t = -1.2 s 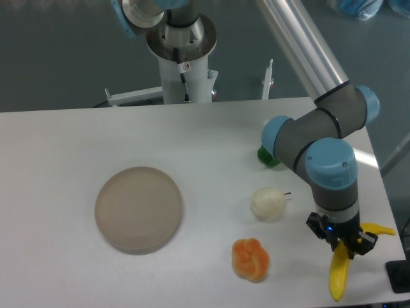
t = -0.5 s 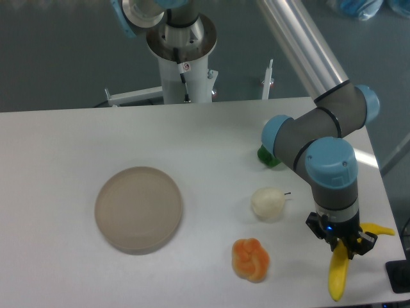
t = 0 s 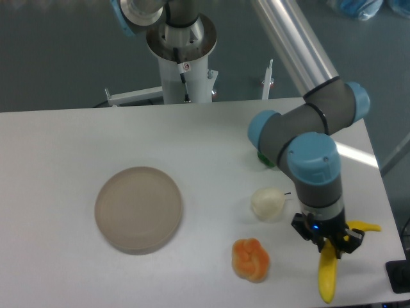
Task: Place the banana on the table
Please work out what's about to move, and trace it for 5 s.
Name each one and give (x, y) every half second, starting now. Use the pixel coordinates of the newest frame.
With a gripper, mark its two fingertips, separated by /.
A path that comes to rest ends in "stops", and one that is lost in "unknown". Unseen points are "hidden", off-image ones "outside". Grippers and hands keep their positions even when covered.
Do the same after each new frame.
yellow banana: (334, 253) (300, 213) (265, 170) (235, 150) (211, 151) (213, 164) (218, 176) (221, 182) (223, 186) stops
gripper: (339, 255)/(327, 251) (302, 215)/(291, 212) (267, 171)/(257, 168) (238, 149)/(231, 144) (212, 152)/(204, 149) (213, 165)/(204, 164) (219, 179)/(210, 178) (223, 187)/(213, 186) (225, 190)/(214, 189) stops

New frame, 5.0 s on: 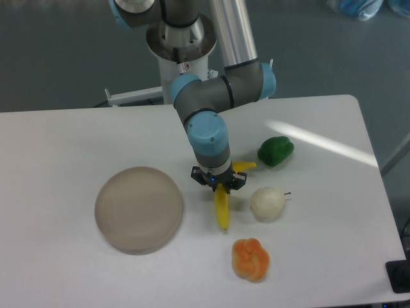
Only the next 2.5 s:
gripper: (227, 190)/(217, 188) (232, 191)/(214, 188) (245, 192)/(212, 188) (271, 196)/(235, 191) (344, 186)/(305, 176) (383, 176)/(347, 158)

